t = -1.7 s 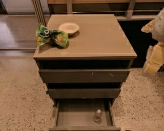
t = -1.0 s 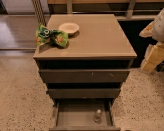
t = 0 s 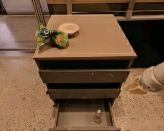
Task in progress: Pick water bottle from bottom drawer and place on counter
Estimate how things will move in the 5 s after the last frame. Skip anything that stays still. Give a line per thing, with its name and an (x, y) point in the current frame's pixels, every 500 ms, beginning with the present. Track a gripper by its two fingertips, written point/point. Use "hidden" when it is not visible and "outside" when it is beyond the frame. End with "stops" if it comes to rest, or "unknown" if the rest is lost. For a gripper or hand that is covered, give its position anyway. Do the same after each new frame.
robot gripper: (128, 88)/(127, 90) (126, 88)/(126, 91) (124, 93)/(124, 96) (122, 100)/(122, 103) (120, 106)/(120, 109) (119, 111)/(119, 113) (117, 113)/(117, 116) (115, 115)/(115, 118) (114, 115)/(114, 118) (109, 115)/(110, 117) (106, 112)/(107, 121)

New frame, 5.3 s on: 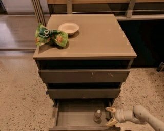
clear plastic water bottle: (98, 116) (98, 116) (98, 116) (98, 116) (98, 116) (97, 115) (97, 116) (99, 112) (98, 110) stops
robot gripper: (105, 108)/(105, 125) (105, 105)/(104, 127) (103, 104)/(101, 127) (100, 104)/(99, 125) (99, 106)/(97, 122) (97, 108)/(96, 119) (97, 109)/(95, 117) (99, 105)/(97, 114) (98, 103)/(95, 112) stops

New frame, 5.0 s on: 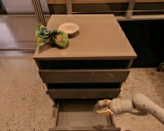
clear plastic water bottle: (98, 110) (102, 97) (106, 77) (107, 72) (109, 63) (111, 54) (113, 51) (115, 41) (116, 37) (115, 34) (114, 33)
robot gripper: (98, 102)/(96, 112) (103, 88)/(100, 100) (108, 65)/(104, 78) (109, 60)/(105, 73) (111, 51)/(107, 64) (113, 42)/(109, 54) (114, 39)/(109, 51) (116, 31)/(111, 41) (116, 28)/(111, 35) (116, 26)/(110, 33) (115, 25)/(110, 31)

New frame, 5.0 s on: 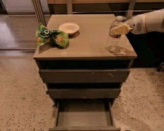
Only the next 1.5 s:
robot gripper: (115, 25)/(110, 31) (115, 25)/(110, 31) (115, 25)/(109, 31) (113, 23)/(108, 35)

